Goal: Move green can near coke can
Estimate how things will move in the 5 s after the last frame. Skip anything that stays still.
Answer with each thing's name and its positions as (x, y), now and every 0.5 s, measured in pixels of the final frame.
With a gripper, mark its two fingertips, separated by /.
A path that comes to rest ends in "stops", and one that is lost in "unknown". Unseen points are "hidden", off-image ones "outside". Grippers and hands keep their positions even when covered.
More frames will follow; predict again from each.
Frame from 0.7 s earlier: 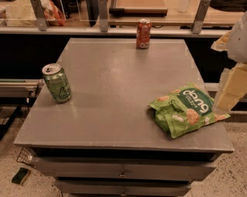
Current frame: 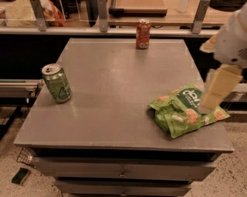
green soda can: (57, 83) (57, 83) (57, 83) (57, 83) (57, 83) (57, 83) (57, 83) (58, 83) (59, 81) (69, 72) (90, 58)
robot gripper: (203, 110)/(201, 48) (165, 105)/(169, 50) (127, 100)/(137, 52) (121, 104)/(132, 57) (93, 110)/(109, 67) (67, 111)/(87, 71) (50, 104)/(74, 68) (50, 99)/(70, 71) (52, 91)/(62, 76) (64, 81)/(73, 69) (84, 69)/(95, 56)

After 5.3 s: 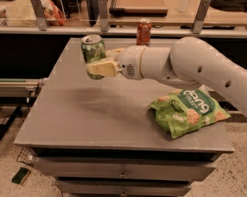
green soda can: (94, 57) (101, 47) (115, 30) (138, 15) (158, 8) (161, 21) (164, 33) (161, 36) (158, 39) stops
robot gripper: (88, 68)/(98, 54) (95, 58)/(105, 45) (109, 40)/(119, 28) (132, 24)/(141, 12) (151, 16)/(161, 6) (154, 28)/(162, 19) (157, 40)/(164, 32) (154, 42)/(161, 35) (151, 45)/(158, 38) (150, 47)/(160, 37) (156, 44)/(170, 32)

